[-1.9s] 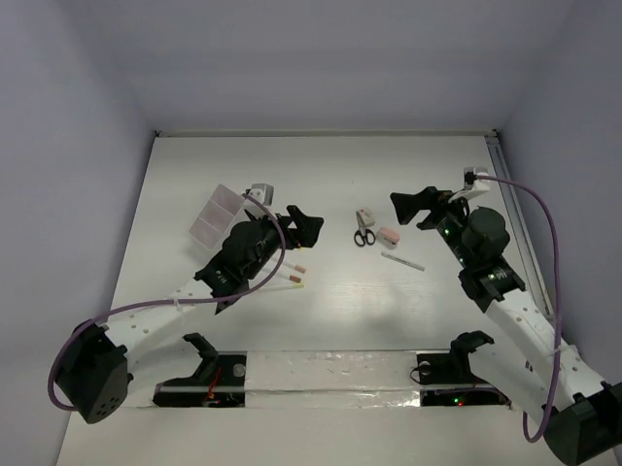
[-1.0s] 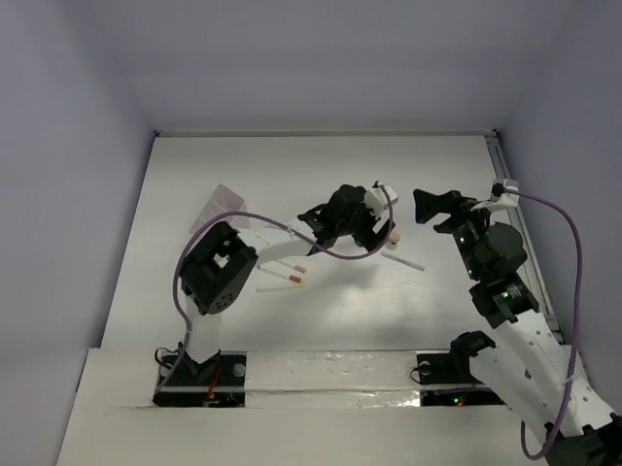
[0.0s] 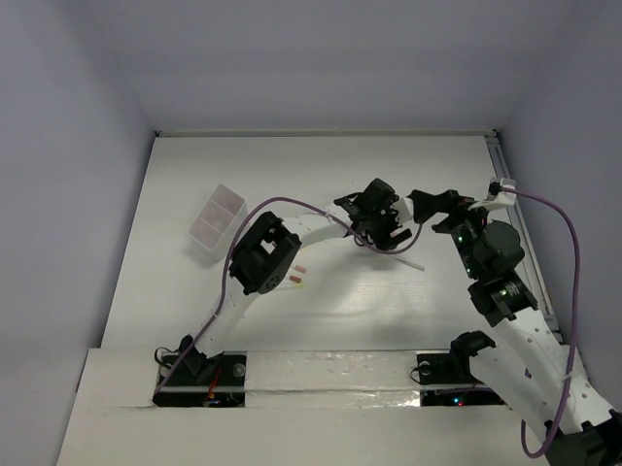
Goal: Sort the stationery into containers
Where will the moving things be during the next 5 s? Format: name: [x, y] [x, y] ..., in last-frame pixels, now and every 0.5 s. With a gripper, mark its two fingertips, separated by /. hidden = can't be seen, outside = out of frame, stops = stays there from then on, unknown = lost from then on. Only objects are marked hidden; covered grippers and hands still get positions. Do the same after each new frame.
small pink stapler: [388, 238] [388, 238] hidden hidden hidden [228, 199] [233, 203] hidden [233, 214] stops
robot's left gripper: [388, 225]/[396, 246] [395, 228]/[397, 233] [398, 199]/[401, 204] [255, 163]/[261, 162] [204, 191]/[209, 187] [213, 188]/[218, 183] [219, 191]/[223, 186] [214, 195]/[231, 178] [308, 191]/[326, 188] [364, 211]/[382, 212] [361, 212]/[376, 213]
robot's right gripper: [416, 188]/[445, 193] [415, 189]/[444, 193] [418, 189]/[447, 193] [393, 198]/[421, 199] [373, 206]/[397, 203] [367, 212]/[390, 209] [367, 213]/[389, 209] [367, 213]/[388, 209] [388, 203]/[413, 199] [404, 197]/[430, 197] [401, 197]/[428, 198]

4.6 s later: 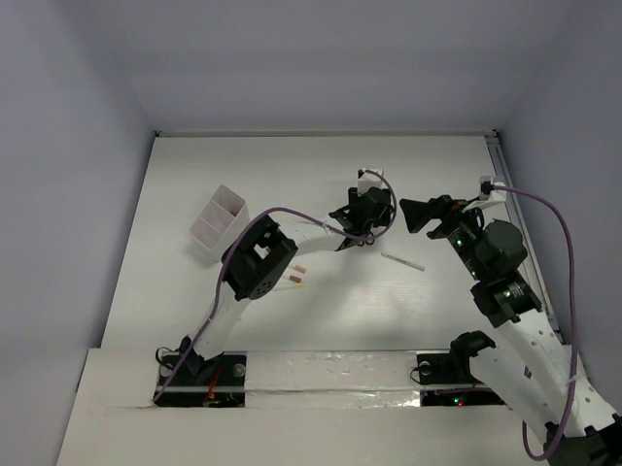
robot's left gripper: [368, 208]/[385, 210] [359, 213]/[374, 214] [364, 211]/[377, 211] [365, 209]/[385, 209] [357, 211]/[379, 212] [363, 207]/[382, 207] [360, 210]/[381, 210] [360, 212]/[380, 213] [368, 211]/[381, 211] [365, 207]/[372, 207] [249, 170]/[256, 166]

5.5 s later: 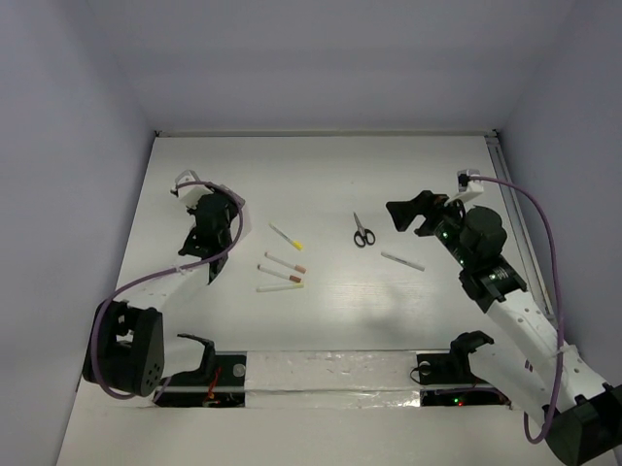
black-handled scissors: [363, 232] [363, 232] [363, 232] [363, 232] [363, 232] [363, 232] [361, 231] [327, 209] [275, 222] [270, 228] [267, 226]
robot's left gripper: [220, 197]/[226, 192] [221, 200]/[233, 191] [223, 190]/[237, 181] [259, 197]/[280, 193] [250, 211]/[279, 215] [257, 224]/[285, 229] [258, 225]/[286, 229] [252, 225]/[280, 227] [241, 218]/[265, 211] [253, 219]/[269, 213] [265, 216]/[266, 216]
robot's right gripper: [388, 202]/[413, 201] [382, 203]/[407, 201] [375, 210]/[382, 208] [338, 224]/[345, 222] [352, 242]/[362, 239] [353, 239]/[358, 237] [355, 241]/[355, 241] [324, 219]/[324, 219] [282, 236]/[282, 236] [276, 242]/[276, 242] [270, 245]/[270, 245]

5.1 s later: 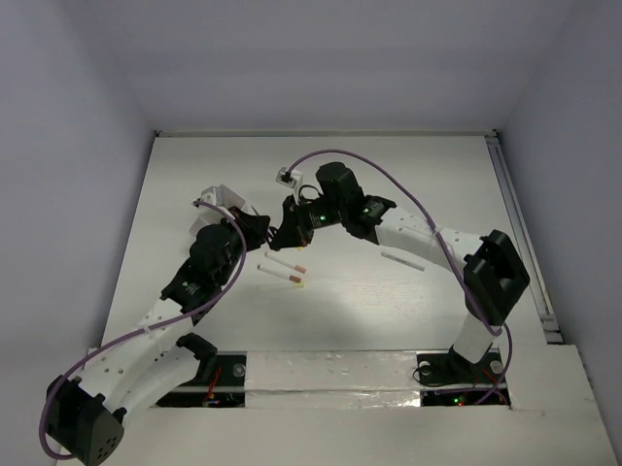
black-handled scissors: [266, 226] [259, 222] [233, 218] [232, 220] [233, 216] hidden hidden hidden hidden [224, 228] [224, 228]
marker with bright yellow cap: [286, 236] [286, 236] [286, 236] [286, 236] [286, 236] [286, 236] [286, 236] [286, 236] [286, 236] [291, 230] [268, 205]
robot's left gripper: [265, 216]/[266, 216] [258, 211]/[259, 210] [216, 204]/[217, 203] [205, 205]/[206, 204] [205, 200]/[206, 200] [192, 203]/[223, 183] [211, 189]/[243, 176] [206, 198]/[244, 204] [213, 207]/[251, 215] [207, 207]/[246, 214] [176, 210]/[217, 209]
robot's right gripper: [270, 245]/[270, 245] [269, 250]/[280, 237] [300, 253]/[314, 237] [311, 265]/[326, 250] [310, 263]/[325, 248] [310, 264]/[326, 249] [290, 248]/[307, 236] [267, 228]/[281, 218] [273, 227]/[281, 221] [285, 220]/[286, 219] [267, 196]/[269, 194]

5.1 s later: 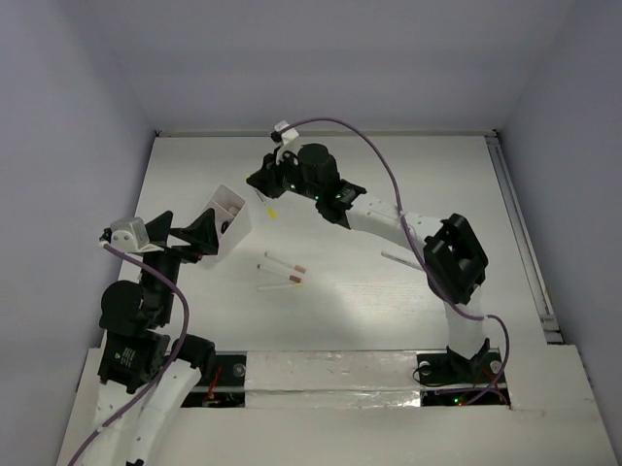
marker with bright yellow cap: [262, 199] [212, 208] [204, 214] [208, 221] hidden hidden hidden hidden hidden hidden hidden
marker with pink cap: [286, 263] [286, 263] [286, 263] [286, 263] [286, 263] [286, 263] [286, 263] [281, 261] [278, 258] [280, 256] [280, 250]
robot's right gripper: [247, 180]/[249, 178] [197, 192]/[198, 191] [189, 194]/[190, 193] [194, 208]/[196, 206] [193, 214]/[201, 203] [239, 223]/[245, 214] [273, 250]/[283, 242] [275, 256]/[286, 245] [271, 258]/[281, 246] [268, 252]/[274, 245] [271, 245]/[271, 245]

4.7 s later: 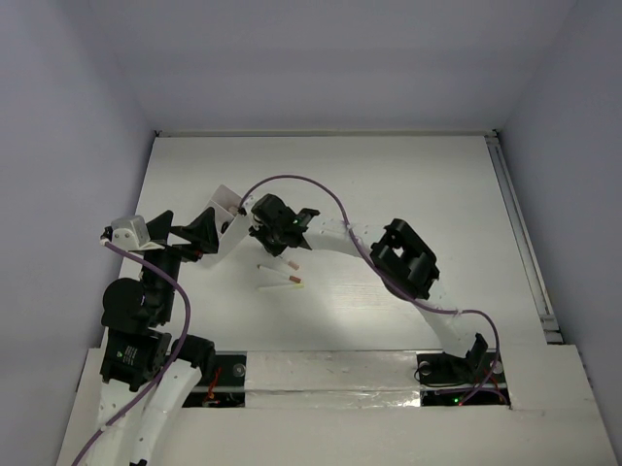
marker with pink cap: [281, 255] [279, 247] [226, 227] [197, 219] [198, 226] hidden hidden hidden hidden hidden hidden
robot's right gripper: [269, 249]/[271, 248] [273, 243]/[273, 243] [202, 201]/[202, 201] [181, 209]/[181, 209] [184, 213]/[184, 212] [186, 218]/[188, 214] [194, 227]/[198, 219] [248, 230]/[254, 220] [267, 266]/[275, 255] [263, 270]/[267, 263] [267, 259]/[268, 257]

